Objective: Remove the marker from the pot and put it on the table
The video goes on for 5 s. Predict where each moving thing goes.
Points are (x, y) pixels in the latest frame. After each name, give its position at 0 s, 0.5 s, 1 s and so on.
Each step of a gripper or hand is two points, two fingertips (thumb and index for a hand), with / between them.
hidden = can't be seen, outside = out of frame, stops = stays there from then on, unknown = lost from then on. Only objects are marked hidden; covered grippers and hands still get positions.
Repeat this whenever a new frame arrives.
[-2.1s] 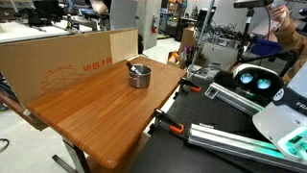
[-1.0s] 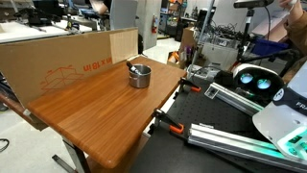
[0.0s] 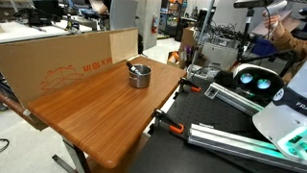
black and white marker: (135, 72) (135, 72) (135, 72) (135, 72) (135, 72) (135, 72) (135, 72) (136, 72) (136, 71) (135, 69) (135, 45)
human hand: (270, 16)/(263, 14) (261, 35)/(254, 36) (264, 46)/(257, 47) (268, 57)/(261, 58) (272, 65)/(265, 67) (275, 68)/(269, 70) outside outside outside (263, 62)/(258, 66) (256, 54)/(250, 58)
gripper: outside outside (155, 8)/(145, 6) (146, 26)/(135, 28) (143, 39)/(132, 43) (142, 52)/(134, 59) (139, 58)/(130, 66) (136, 63)/(129, 69) (132, 65)/(130, 67) (130, 62)/(128, 64) (129, 36)/(126, 36)

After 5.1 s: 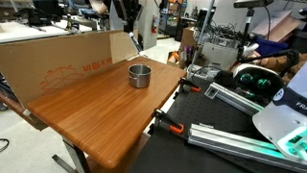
black and white marker: (135, 42) (146, 34) (146, 46) (144, 55) (143, 61) (145, 64) stops
human hand: (255, 53)/(248, 57) (266, 64)/(260, 66) outside outside outside outside outside outside outside outside outside
gripper: (131, 32)/(128, 32) (143, 24)/(140, 24) (143, 39)/(140, 39) (142, 49)/(139, 49) (140, 55)/(137, 55) (142, 60)/(140, 61) (141, 61)/(138, 61) (142, 59)/(134, 62) (142, 57)/(131, 60) (138, 47)/(127, 50) (140, 32)/(128, 31)

